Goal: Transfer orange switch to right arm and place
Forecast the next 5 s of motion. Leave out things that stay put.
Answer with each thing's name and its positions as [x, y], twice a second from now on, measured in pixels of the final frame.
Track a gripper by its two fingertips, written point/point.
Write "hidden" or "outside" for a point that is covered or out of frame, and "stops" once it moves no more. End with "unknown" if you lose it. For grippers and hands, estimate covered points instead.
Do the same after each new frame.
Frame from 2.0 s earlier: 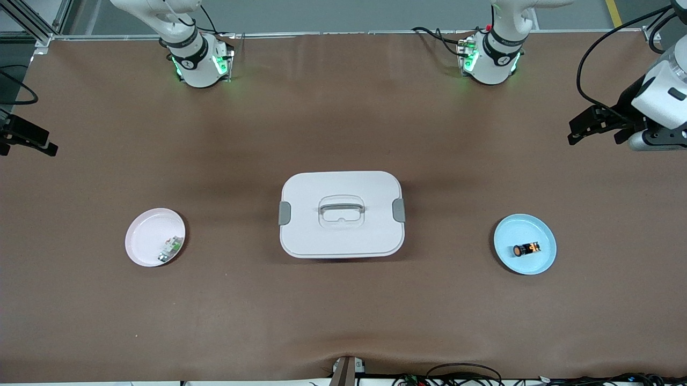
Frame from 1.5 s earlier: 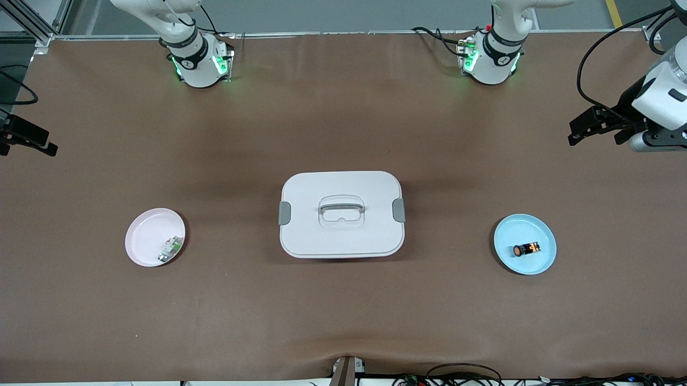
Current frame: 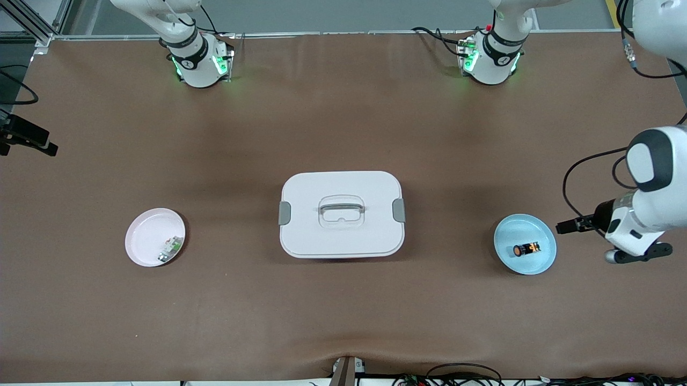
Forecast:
robot's left gripper: [558, 231]/[589, 225] [539, 245]/[567, 239] [528, 251]/[555, 243] [519, 252]/[545, 245] [513, 252]/[539, 245] [514, 256]/[540, 249] [513, 256]/[539, 249] [512, 255]/[537, 248] [512, 255]/[537, 248] [514, 254]/[533, 248] [517, 258]/[535, 250]

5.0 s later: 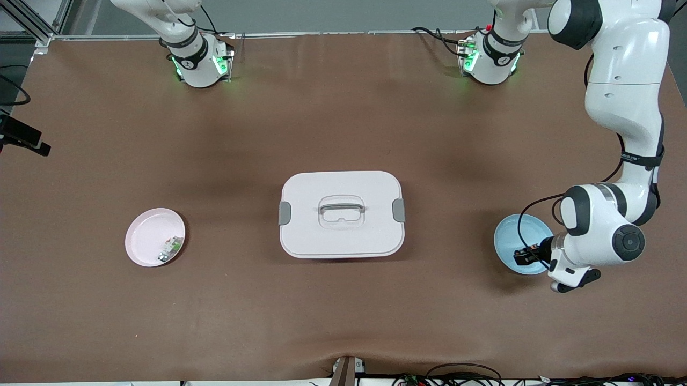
orange and black switch: [527, 254] [538, 256] [536, 240] [496, 205] [435, 167] [376, 146] [324, 150] [295, 161] [285, 165] stops
robot's left gripper: [517, 258]/[535, 250] [526, 267]/[542, 253] [534, 251]/[550, 235] [496, 214]/[511, 194] [428, 178]/[441, 155] [368, 160]/[378, 132] [317, 168]/[320, 139] [292, 178]/[292, 149] [283, 178]/[282, 152] stops
robot's right gripper: [2, 150]/[47, 151] [3, 150]/[48, 151] [2, 152]/[47, 153] outside/[43, 157] outside/[38, 156] [21, 161]/[54, 160] [76, 157]/[93, 156] [142, 144]/[161, 138] [191, 152]/[214, 145] [235, 171]/[257, 168] [252, 166]/[275, 161]

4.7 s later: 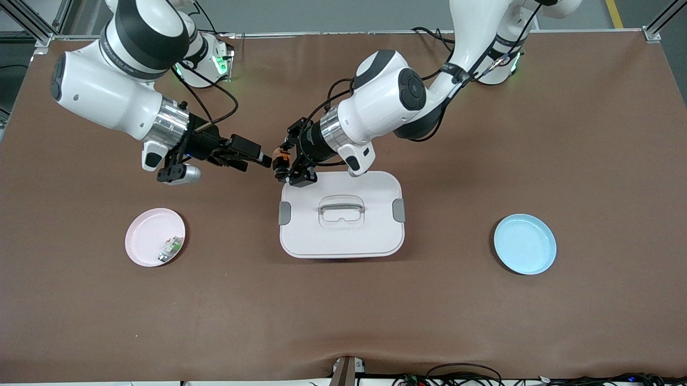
orange and black switch: [281, 165] [281, 165] [281, 164] [281, 164] [281, 164] [281, 164] [269, 168] [241, 179] [210, 189] [176, 198] [152, 217]
robot's left gripper: [281, 178]/[280, 152] [281, 179]/[280, 152] [281, 179]/[280, 152] [282, 180]/[280, 153] [282, 179]/[281, 152] [282, 179]/[281, 152] [283, 181]/[281, 148] [286, 183]/[284, 147] [308, 180]/[310, 146] [363, 198]/[369, 169] [427, 220]/[440, 195]
robot's right gripper: [248, 167]/[270, 164] [258, 163]/[281, 158] [268, 163]/[293, 157] [270, 163]/[294, 158] [284, 161]/[295, 158] [284, 161]/[295, 158] [283, 162]/[295, 159] [258, 169]/[270, 163] [198, 190]/[211, 179] [164, 204]/[174, 191] [136, 228]/[143, 214]

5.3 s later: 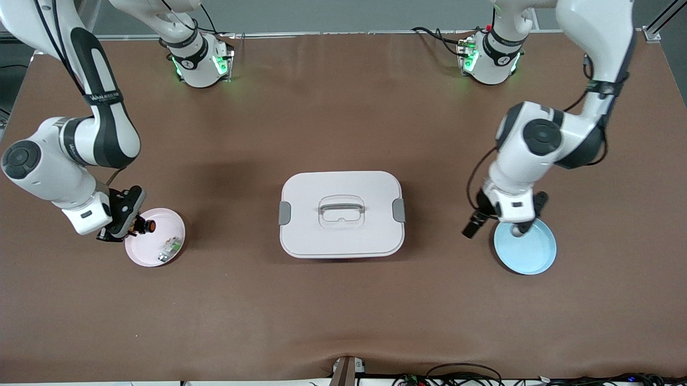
orange and black switch: [143, 225] [147, 229] [147, 229] [152, 229] stops
robot's left gripper: [469, 235]/[485, 213] [517, 245]/[537, 226] [551, 239]/[580, 228] [595, 215]/[635, 212] [620, 182]/[665, 177] [626, 171]/[674, 167] [625, 170]/[673, 166] [615, 174]/[663, 169] [608, 174]/[654, 170] [598, 169]/[642, 165] [589, 161]/[632, 158]
robot's right gripper: [132, 235]/[139, 222] [137, 238]/[144, 226] [134, 238]/[141, 226] [142, 237]/[148, 226] [147, 236]/[154, 225] [145, 239]/[154, 222] [137, 242]/[150, 216] [104, 233]/[123, 206] [67, 224]/[96, 202] [53, 204]/[89, 194] [36, 180]/[76, 174]

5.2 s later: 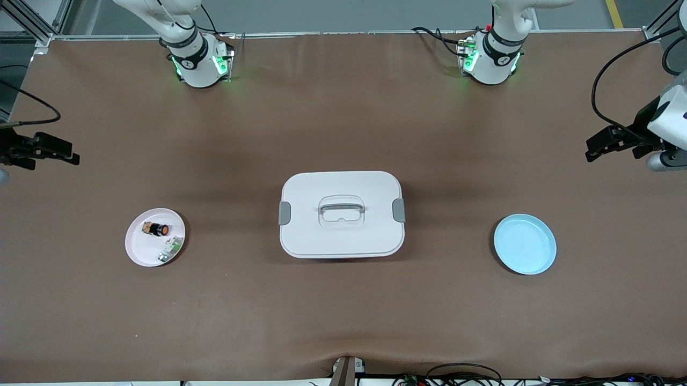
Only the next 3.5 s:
robot's left gripper: [589, 159]/[632, 156] [585, 137]/[629, 135] stops
robot's right gripper: [35, 166]/[76, 161] [22, 146]/[65, 142] [39, 150]/[84, 149] [42, 150]/[86, 150] [40, 149]/[83, 150] stops

